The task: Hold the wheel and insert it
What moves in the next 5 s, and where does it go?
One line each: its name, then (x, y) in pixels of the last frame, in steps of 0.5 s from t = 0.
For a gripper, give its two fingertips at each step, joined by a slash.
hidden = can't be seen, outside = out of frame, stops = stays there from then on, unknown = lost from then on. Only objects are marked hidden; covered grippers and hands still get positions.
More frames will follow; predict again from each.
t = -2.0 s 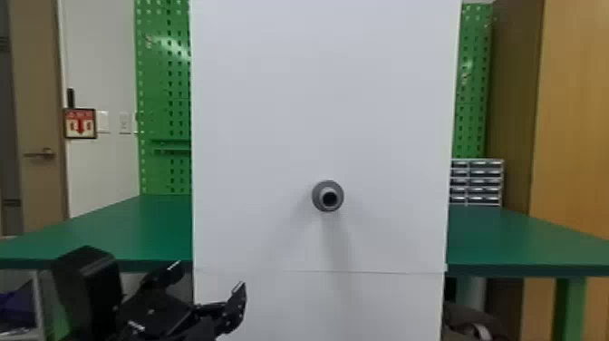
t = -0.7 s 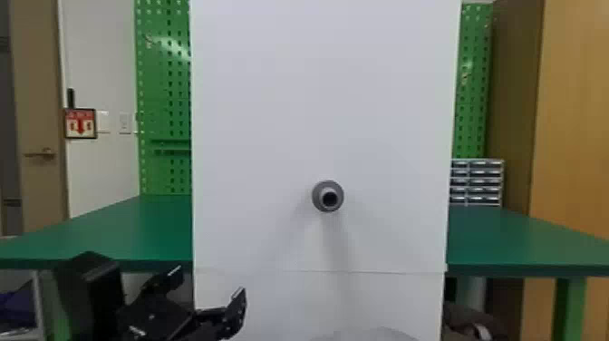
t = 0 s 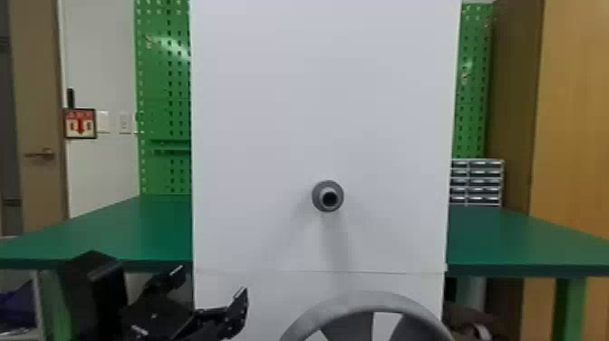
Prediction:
gray five-spoke wheel: (368, 339) (367, 339) (363, 330) (358, 312) (353, 292) (348, 267) (344, 249) (338, 236) (333, 223) (329, 213) (321, 208)
robot's left gripper: (192, 263)/(249, 282) (196, 263)/(252, 282) (196, 263)/(253, 282) (196, 264)/(253, 283) (197, 264)/(253, 283) (198, 265)/(254, 285) (201, 266)/(257, 286) (203, 267)/(259, 288) (203, 270)/(259, 290) stops
robot's right gripper: outside outside (440, 333)/(447, 333) (430, 308)/(436, 307) (428, 285)/(434, 285) (423, 260)/(429, 260) (420, 243)/(427, 243) (413, 226)/(419, 225) (409, 215)/(415, 215) (408, 206)/(415, 205) (400, 196)/(406, 195)

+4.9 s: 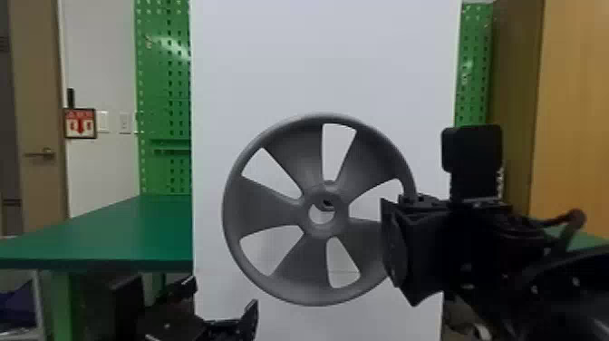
gray five-spoke wheel: (321, 210) (321, 204) (323, 199) (325, 197) (326, 196) (328, 196) (332, 194) (335, 193) (337, 194) stops
robot's right gripper: (401, 198)/(408, 197) (401, 188)/(407, 187) (406, 188)/(413, 188) (407, 187)/(414, 186) (407, 186)/(414, 185) (407, 187)/(414, 186) (407, 190)/(414, 189) (410, 186)/(416, 186) (405, 184)/(411, 184) (407, 190)/(413, 189) (407, 192)/(413, 192)

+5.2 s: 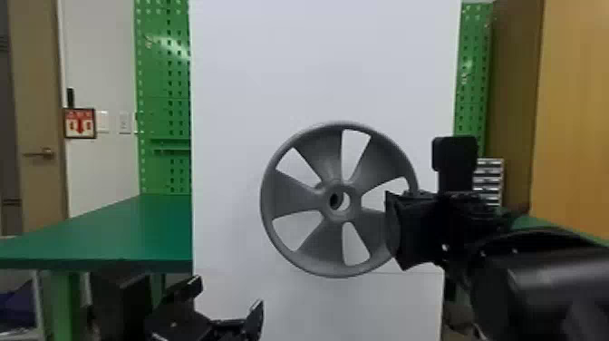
robot's right gripper: (406, 194)/(412, 193) (400, 192)/(406, 192) (395, 191)/(401, 191) (397, 191)/(403, 190) (393, 189)/(399, 189) (397, 189)/(402, 189) (393, 190)/(398, 189) (396, 183)/(401, 181) (405, 184)/(410, 183) (407, 191)/(412, 190) (395, 193)/(419, 190)

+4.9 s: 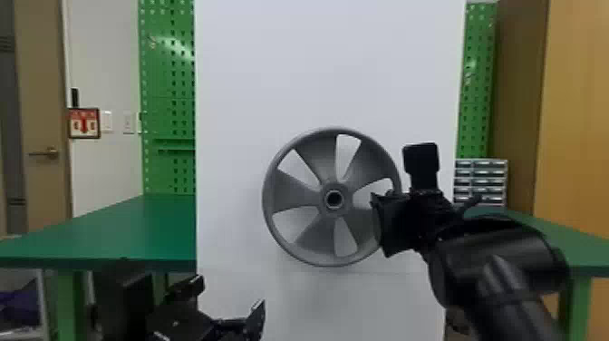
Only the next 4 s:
robot's left gripper: (210, 272)/(266, 294) (209, 274)/(264, 295) (206, 277)/(261, 298) (204, 278)/(259, 298) (203, 276)/(258, 296) (201, 275)/(256, 295) (198, 275)/(253, 294) (199, 270)/(255, 290) (199, 259)/(255, 279)
robot's right gripper: (397, 193)/(414, 191) (382, 188)/(429, 184) (373, 187)/(425, 184) (381, 195)/(437, 193) (397, 214)/(456, 213) (393, 242)/(452, 243) (403, 296)/(464, 298) (408, 339)/outside outside

